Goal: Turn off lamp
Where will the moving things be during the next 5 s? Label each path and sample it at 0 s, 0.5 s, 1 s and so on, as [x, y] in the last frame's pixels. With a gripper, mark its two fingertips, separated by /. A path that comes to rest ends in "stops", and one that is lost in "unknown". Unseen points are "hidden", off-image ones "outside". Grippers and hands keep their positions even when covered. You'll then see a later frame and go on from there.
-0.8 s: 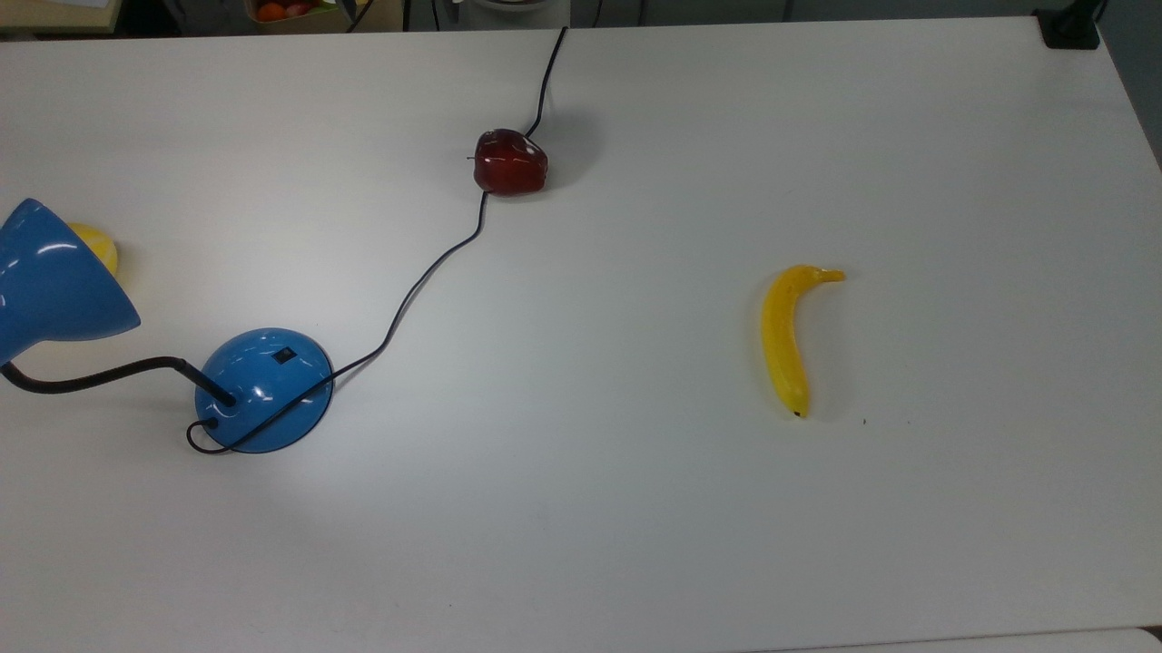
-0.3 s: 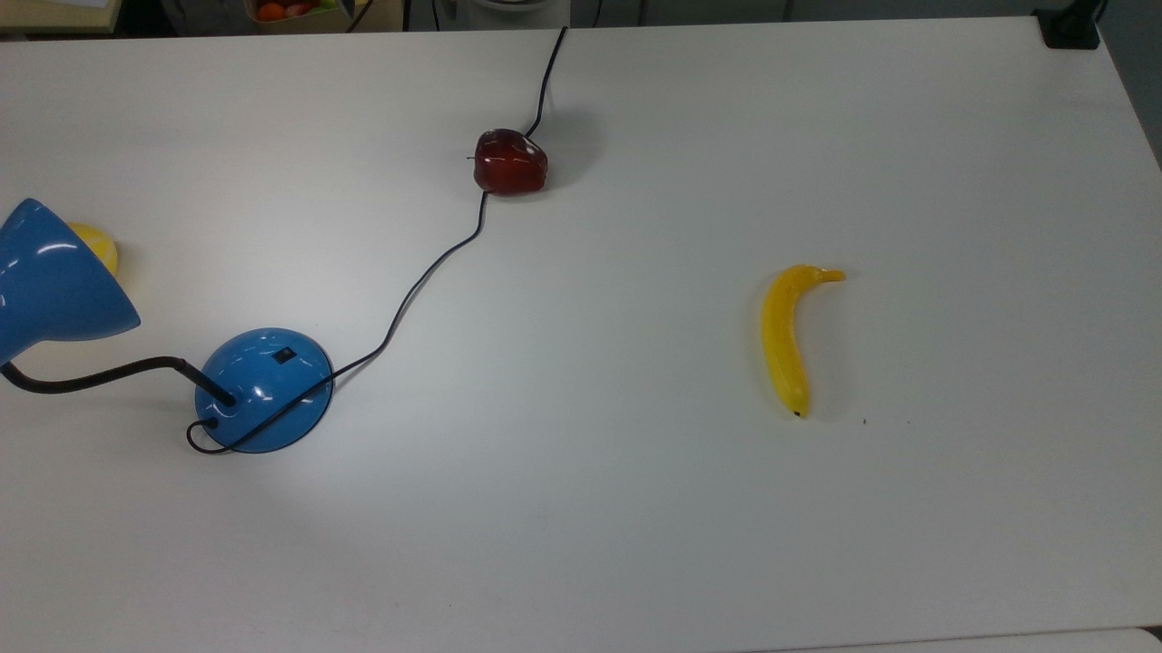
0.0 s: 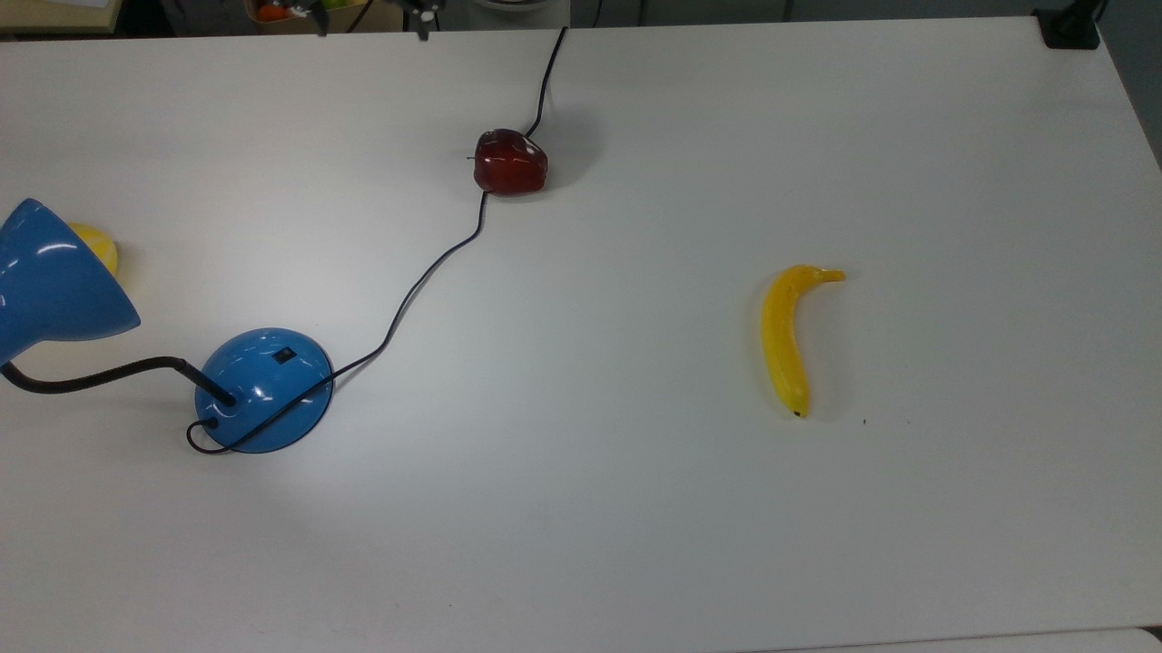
gripper: [326, 27]/[418, 30] [256, 106]/[279, 110] [181, 189]/[182, 189] [179, 255]/[180, 256] [232, 298]/[233, 299] [264, 318]/[265, 319] [278, 326]/[279, 326] [278, 333]/[279, 334] [290, 338]/[290, 339] stops

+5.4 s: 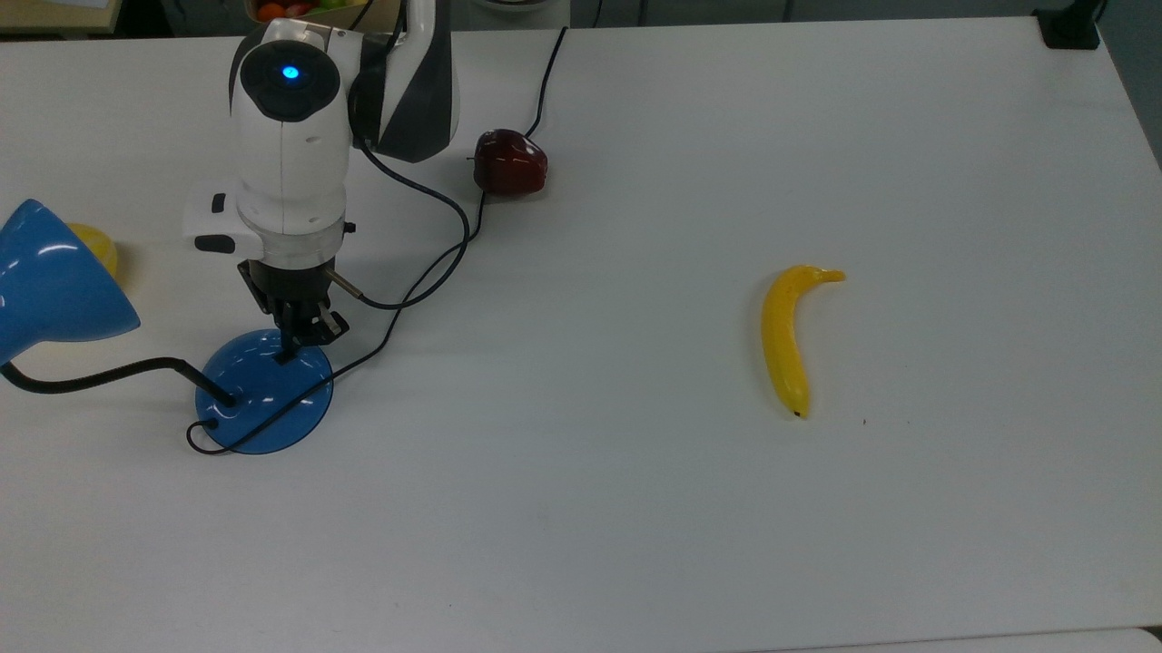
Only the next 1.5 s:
gripper: [295, 345]/[295, 345] [293, 345]/[294, 345] [299, 297]/[299, 297] [376, 175]/[377, 175]

